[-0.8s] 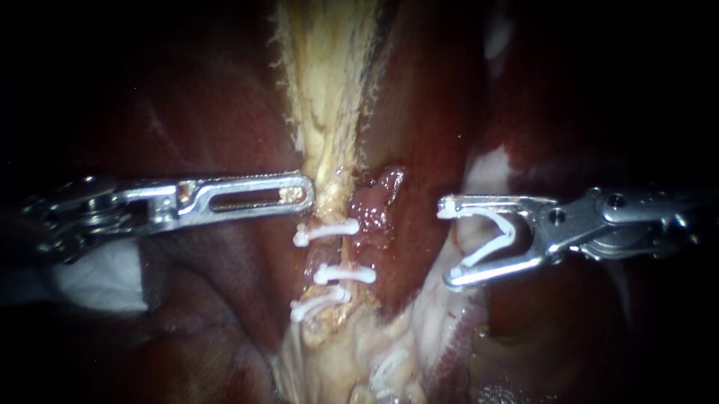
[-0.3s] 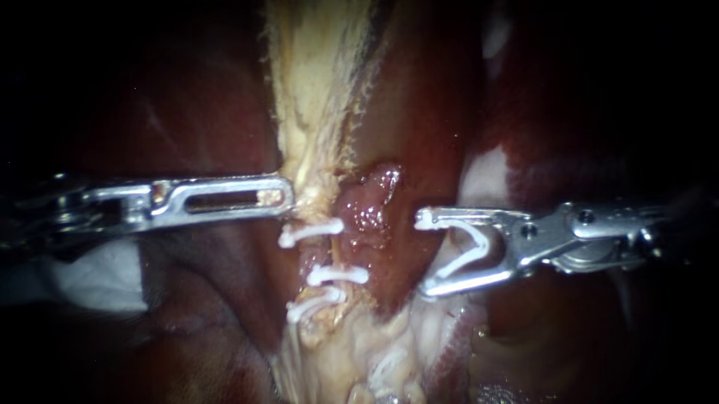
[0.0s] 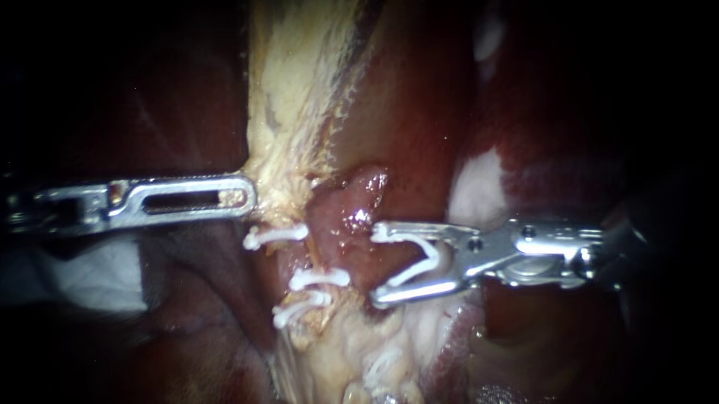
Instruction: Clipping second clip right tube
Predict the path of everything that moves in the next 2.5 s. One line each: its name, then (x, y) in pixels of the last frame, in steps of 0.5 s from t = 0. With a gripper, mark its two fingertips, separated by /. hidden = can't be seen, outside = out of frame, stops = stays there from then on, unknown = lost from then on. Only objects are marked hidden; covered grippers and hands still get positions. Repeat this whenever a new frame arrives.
white surgical clip: (409, 259) (351, 257) (330, 263) (320, 281) (312, 294) (313, 287)
right gripper: (373, 231)/(373, 300) (318, 232)/(318, 291) (311, 233)/(294, 292) (293, 256)/(284, 312) (280, 276)/(277, 322) (284, 284)/(284, 300)

